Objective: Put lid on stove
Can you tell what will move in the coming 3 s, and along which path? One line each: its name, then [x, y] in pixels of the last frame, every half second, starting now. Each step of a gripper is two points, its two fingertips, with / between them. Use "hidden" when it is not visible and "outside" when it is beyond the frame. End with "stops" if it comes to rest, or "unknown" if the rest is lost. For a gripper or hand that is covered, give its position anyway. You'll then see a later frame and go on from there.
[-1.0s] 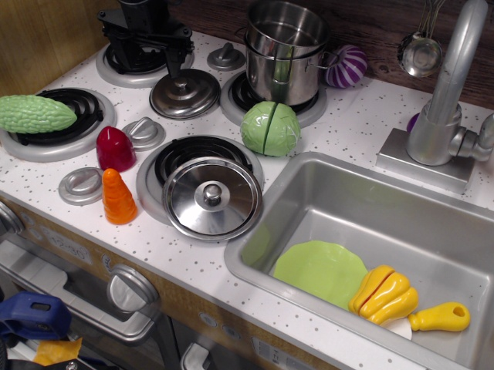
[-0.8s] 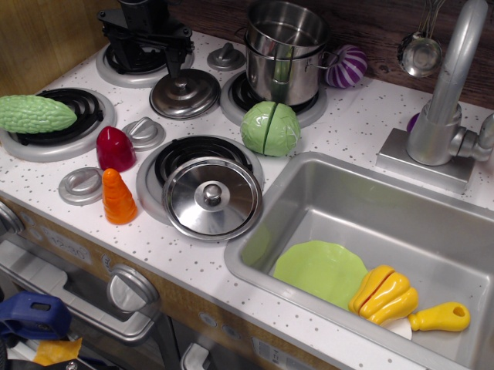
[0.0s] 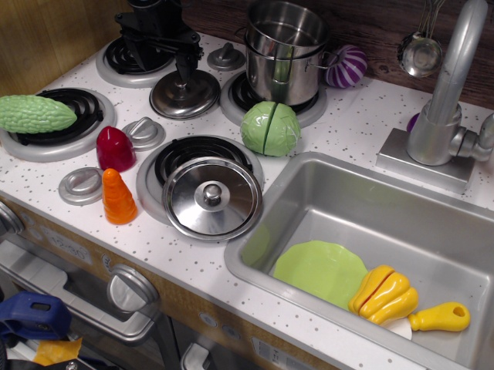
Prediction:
small steel lid: [184, 94] [184, 94] [184, 94] [182, 94] [172, 93] [157, 57] [139, 44]
black gripper: [144, 69]/[186, 82] [151, 74]/[192, 86] [156, 80]/[193, 90] [165, 90]/[183, 95] [163, 90]/[174, 93] [149, 55]/[160, 57] [130, 42]/[141, 44]

